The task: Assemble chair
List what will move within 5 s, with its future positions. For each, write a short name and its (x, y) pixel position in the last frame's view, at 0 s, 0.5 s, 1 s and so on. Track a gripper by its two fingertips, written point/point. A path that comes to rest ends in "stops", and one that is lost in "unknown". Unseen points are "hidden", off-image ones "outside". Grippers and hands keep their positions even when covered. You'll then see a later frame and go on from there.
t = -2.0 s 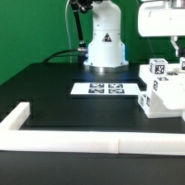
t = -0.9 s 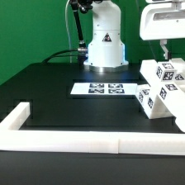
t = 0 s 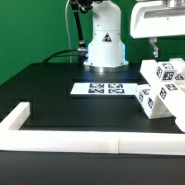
white chair assembly: (174, 91) (173, 91) (172, 90) (170, 89) stops
gripper: (162, 56)/outside (158, 59)/outside (154, 62)/(182, 60) (148, 66)/(175, 64) (149, 65)/(176, 64) (155, 58)/(183, 56) (165, 53)/outside (171, 53)/outside (177, 56)/outside (178, 61)/outside (179, 62)/(183, 59)

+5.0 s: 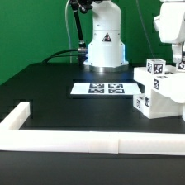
gripper: (179, 62)/(183, 59) (177, 61)/(183, 60) (175, 61)/outside (175, 61)/outside (176, 61)/outside (179, 60)/outside (182, 60)/outside (178, 60)/outside (174, 60)/outside (172, 61)/outside (173, 62)/outside

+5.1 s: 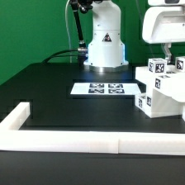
gripper: (173, 62)/outside (180, 62)/outside (180, 61)/outside (181, 61)/outside (182, 61)/outside (183, 60)/outside (179, 60)/outside (173, 62)/outside (173, 64)/outside (175, 64)/outside (179, 64)/outside

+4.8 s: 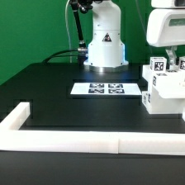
gripper: (177, 64)/outside (181, 64)/outside (181, 64)/outside (181, 63)/outside (182, 63)/outside (183, 62)/outside (183, 62)/outside (177, 62)/outside (177, 62)/outside (178, 63)/outside (183, 63)/outside

